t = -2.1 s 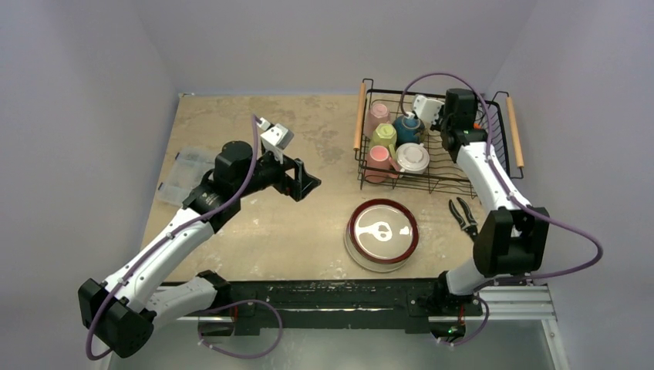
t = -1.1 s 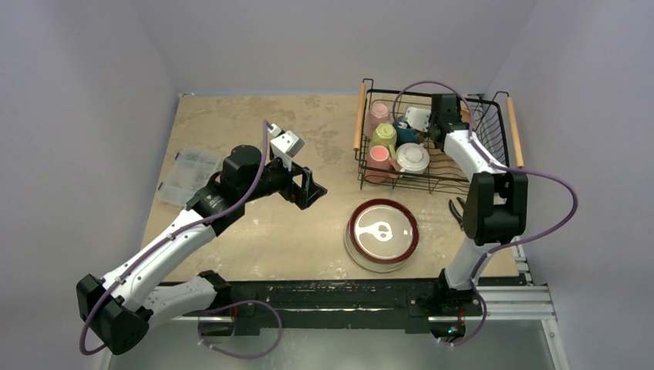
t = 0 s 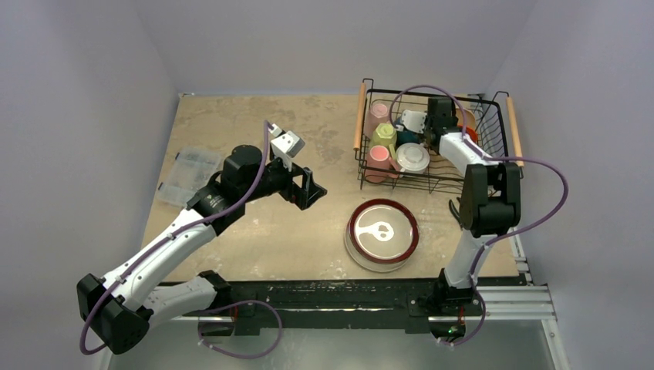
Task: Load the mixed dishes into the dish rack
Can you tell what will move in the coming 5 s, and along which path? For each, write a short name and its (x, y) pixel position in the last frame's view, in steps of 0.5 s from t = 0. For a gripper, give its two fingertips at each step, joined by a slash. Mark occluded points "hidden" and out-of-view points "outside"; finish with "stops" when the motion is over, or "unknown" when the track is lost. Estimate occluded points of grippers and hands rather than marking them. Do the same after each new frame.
left gripper: (327, 191)/(305, 208) (327, 191)/(305, 208) (327, 189)/(305, 207) (330, 191)/(315, 207) (343, 212)/(340, 221) (354, 219)/(352, 225) stops
right gripper: (433, 146)/(437, 141) (430, 143)/(436, 142) (427, 131)/(441, 134) (436, 156)/(445, 134) (422, 207)/(429, 208) (415, 227)/(421, 234) (412, 225)/(419, 233) (407, 217)/(418, 228) (405, 219)/(417, 230) (408, 220)/(420, 231) (413, 224)/(420, 232)

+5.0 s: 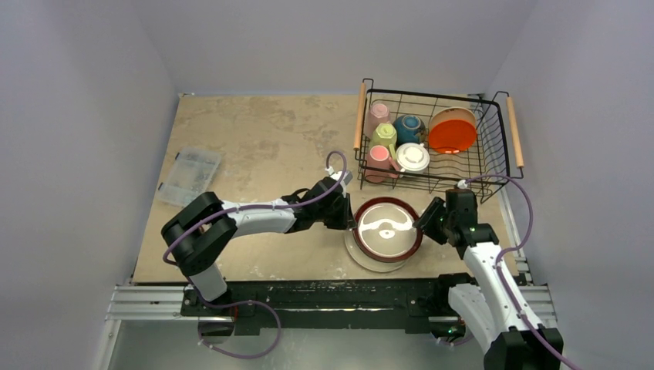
cream plate with dark red rim: (387, 229) (381, 223) (377, 221) (373, 220) (373, 220) (369, 226) (367, 226) (367, 222) (366, 221) (366, 233) (357, 236)
left gripper: (356, 222)/(354, 228) (352, 220)/(350, 227) (348, 213)/(346, 220) (346, 207)/(343, 214) (350, 210)/(344, 216) (351, 224)/(343, 230) (348, 225)/(340, 230) (344, 221)/(338, 225) (341, 217)/(336, 221) (342, 220)/(337, 224) (336, 216)/(330, 219)
right gripper: (413, 225)/(420, 232) (410, 218)/(416, 227) (405, 223)/(412, 231) (399, 226)/(407, 233) (398, 229)/(405, 235) (396, 232)/(404, 238) (393, 230)/(401, 235) (392, 226)/(400, 232) (389, 223)/(397, 229) (375, 227)/(385, 231) (365, 225)/(375, 227)

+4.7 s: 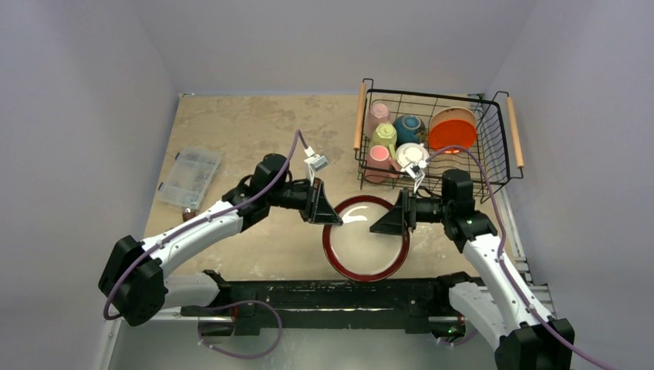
cream plate with dark red rim: (366, 238) (351, 234) (355, 203) (365, 166) (369, 165) (373, 165) (376, 164) (380, 164) (384, 163) (388, 163) (391, 162)
left gripper: (342, 221)/(337, 225) (331, 213)/(325, 215) (311, 188)/(300, 201) (289, 160)/(274, 187) (290, 160)/(275, 188) (291, 161)/(276, 188) (292, 161)/(277, 189) stops
right gripper: (370, 229)/(380, 232) (362, 222)/(371, 224) (367, 192)/(378, 197) (377, 158)/(389, 167) (380, 158)/(391, 166) (383, 158)/(394, 166) (386, 158)/(396, 166) (388, 158)/(399, 166) (391, 158)/(401, 165) (394, 157)/(404, 165) (397, 157)/(406, 165)

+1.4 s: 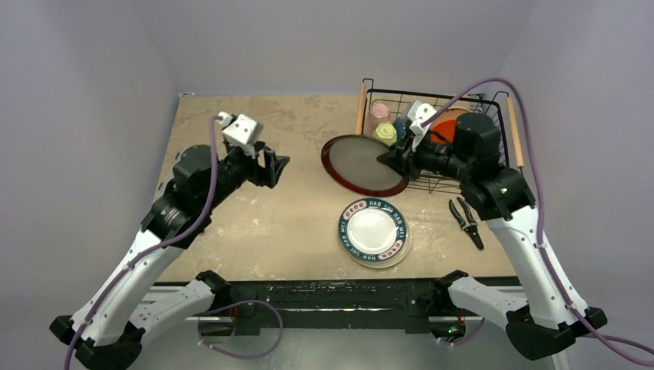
cream plate with dark red rim: (365, 166) (369, 165) (372, 165) (376, 164) (380, 164) (383, 163) (387, 163) (391, 163) (395, 162) (398, 162) (402, 161)
right gripper: (377, 158)/(388, 167) (380, 158)/(391, 166) (383, 158)/(393, 166) (385, 158)/(396, 166) (388, 158)/(398, 166) (391, 158)/(401, 165) (393, 157)/(403, 165) (396, 157)/(406, 165) (399, 157)/(408, 165) (402, 157)/(411, 164) (404, 157)/(413, 164)

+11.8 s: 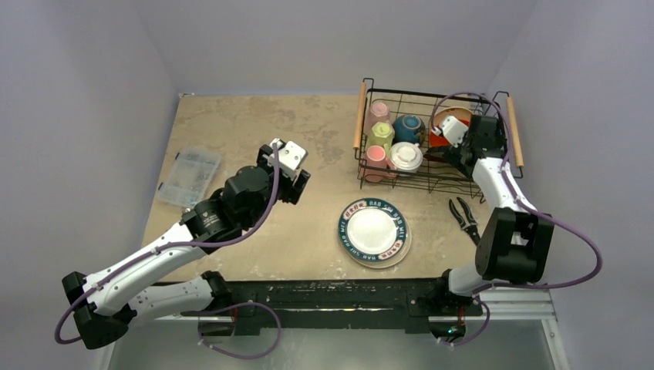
right gripper: (441, 154)/(448, 160) (428, 156)/(438, 167) (436, 144)/(451, 166) (438, 135)/(442, 162) (441, 127)/(432, 158) (428, 146)/(439, 138) (438, 146)/(447, 152) (450, 141)/(453, 158) (453, 138)/(454, 156) (460, 141)/(461, 158) (453, 152)/(455, 166)

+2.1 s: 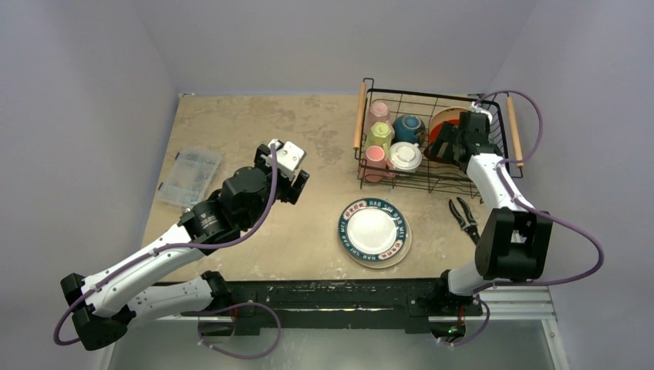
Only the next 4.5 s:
cream plate with dark red rim: (452, 153) (452, 154) (452, 154) (452, 153) (456, 153) (461, 158) (454, 168) (455, 167) (457, 159) (456, 168)
right gripper: (441, 126)/(429, 156) (424, 152)/(441, 132) (442, 144)/(448, 158) (451, 140)/(453, 157) (455, 139)/(456, 156) (458, 144)/(460, 160) (451, 154)/(454, 168) (453, 153)/(455, 168) (456, 147)/(457, 163) (454, 155)/(457, 169)

